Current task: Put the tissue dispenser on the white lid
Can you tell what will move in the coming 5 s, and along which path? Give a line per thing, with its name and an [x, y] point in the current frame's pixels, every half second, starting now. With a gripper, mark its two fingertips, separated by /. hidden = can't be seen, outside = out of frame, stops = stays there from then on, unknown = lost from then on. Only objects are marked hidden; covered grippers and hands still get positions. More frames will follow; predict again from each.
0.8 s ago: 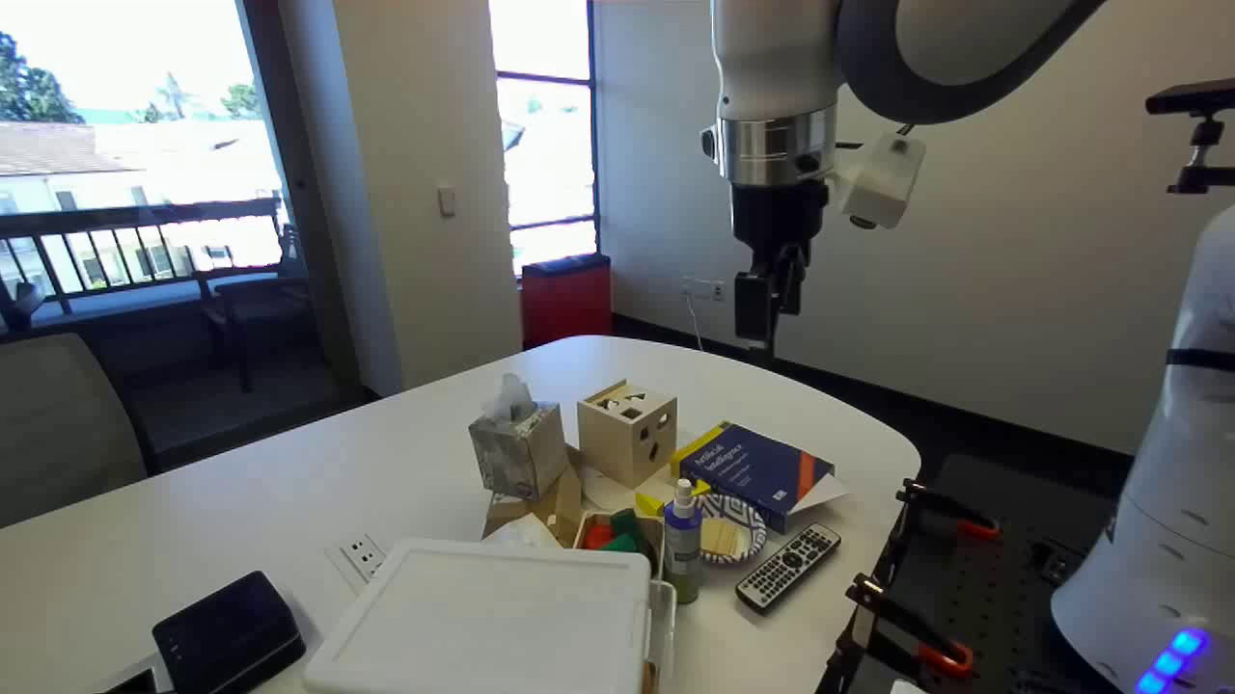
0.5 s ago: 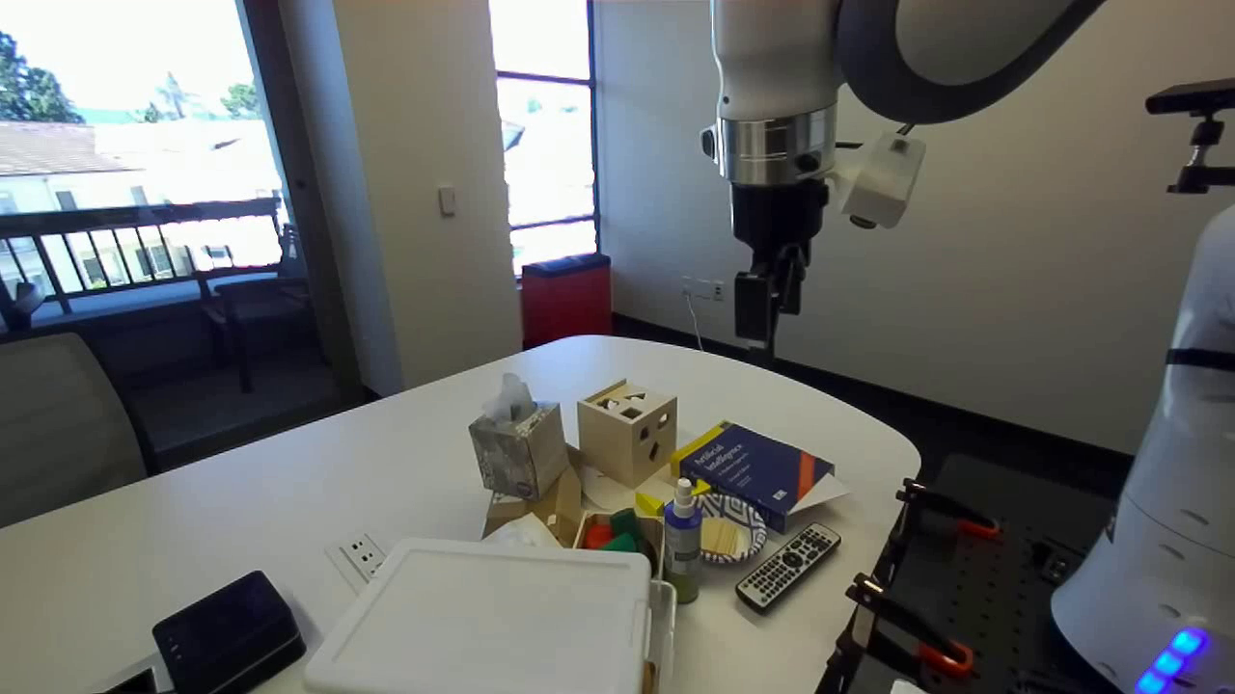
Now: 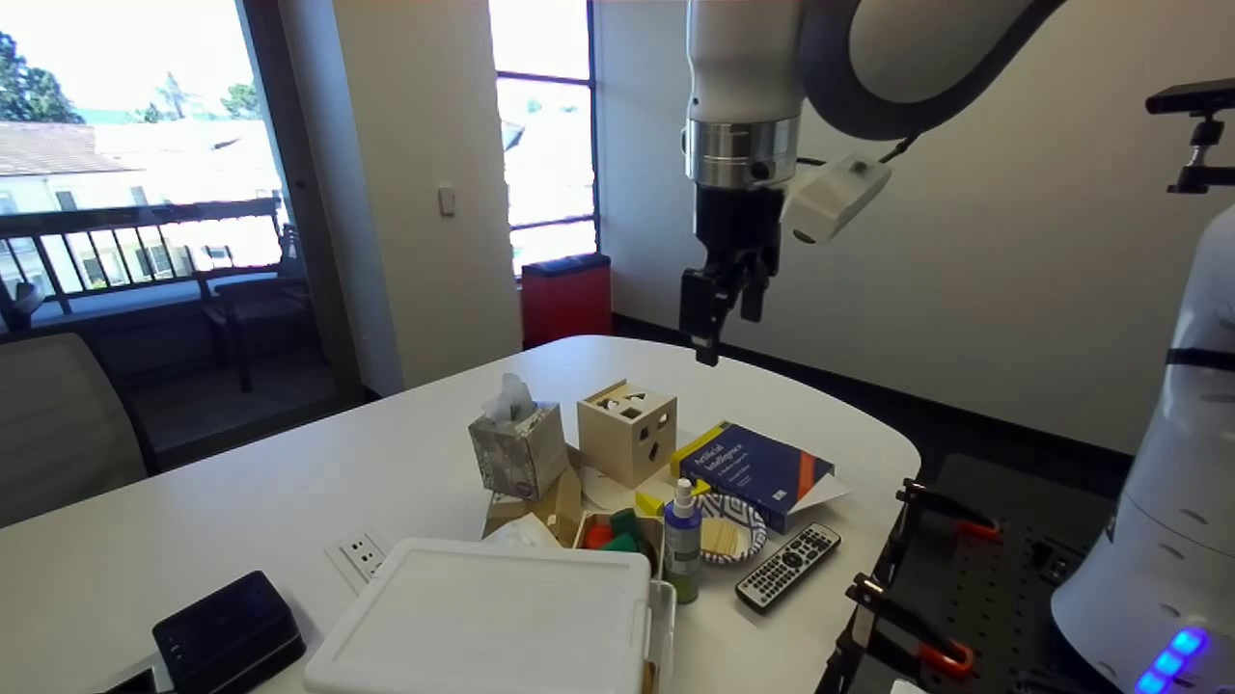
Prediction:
grey patterned tissue box: [519, 447] [519, 447] [520, 448] [522, 448] [523, 449] [521, 449] [521, 449] [521, 449] [521, 449] [509, 437] [492, 421]
gripper: [744, 321]/[706, 360] [616, 374]/[549, 387] [550, 390]/[489, 384] [521, 413]/[470, 398] [532, 419]/[486, 404] [537, 418]/[492, 402] [536, 405]/[491, 391] [562, 410]/[518, 399] [575, 440]/[533, 430] [555, 445]/[536, 440] [517, 422]/[514, 421]

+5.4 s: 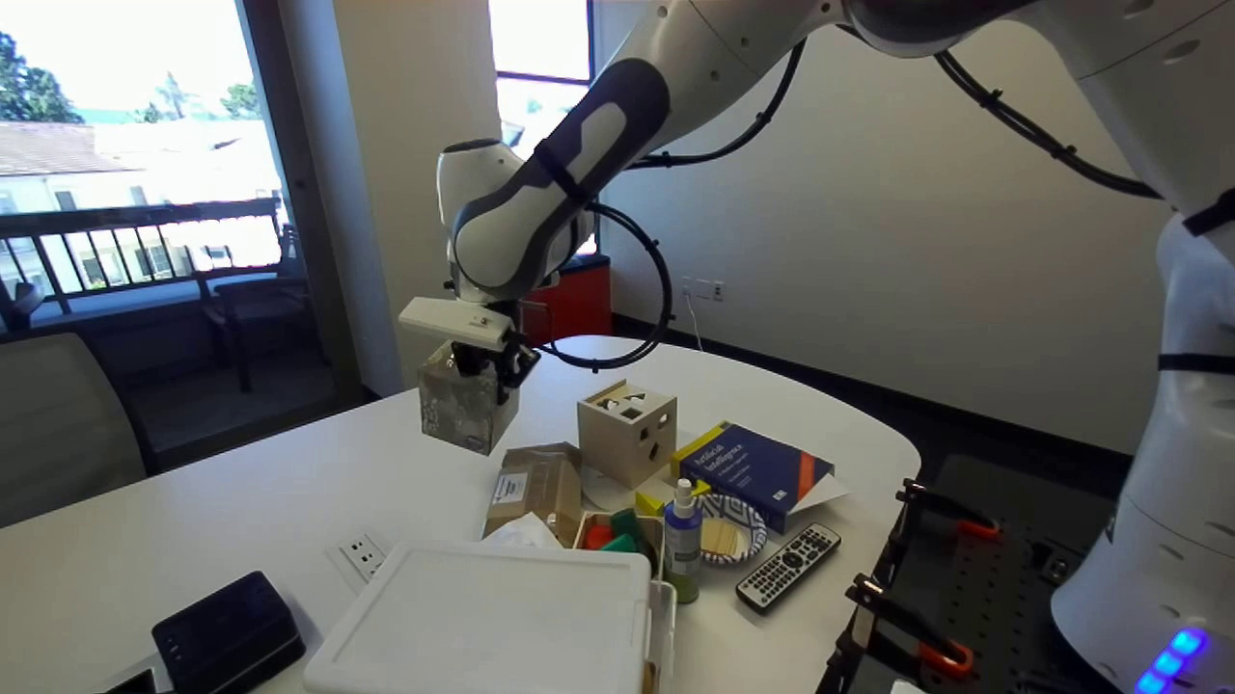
grey patterned tissue box: [467, 401] [512, 450] [591, 515] [659, 557] [673, 554] [657, 547] [619, 540] [572, 535] [527, 546] [516, 566] [513, 565]
gripper: [502, 401]/[498, 400] [552, 438]/[547, 438] [652, 509]/[646, 509] [735, 560]/[729, 559] [733, 552]/[726, 550] [726, 543]/[720, 541] [689, 538]/[682, 537] [632, 516]/[626, 516] [580, 525]/[574, 526] [577, 548]/[550, 554] [578, 514]/[505, 527]

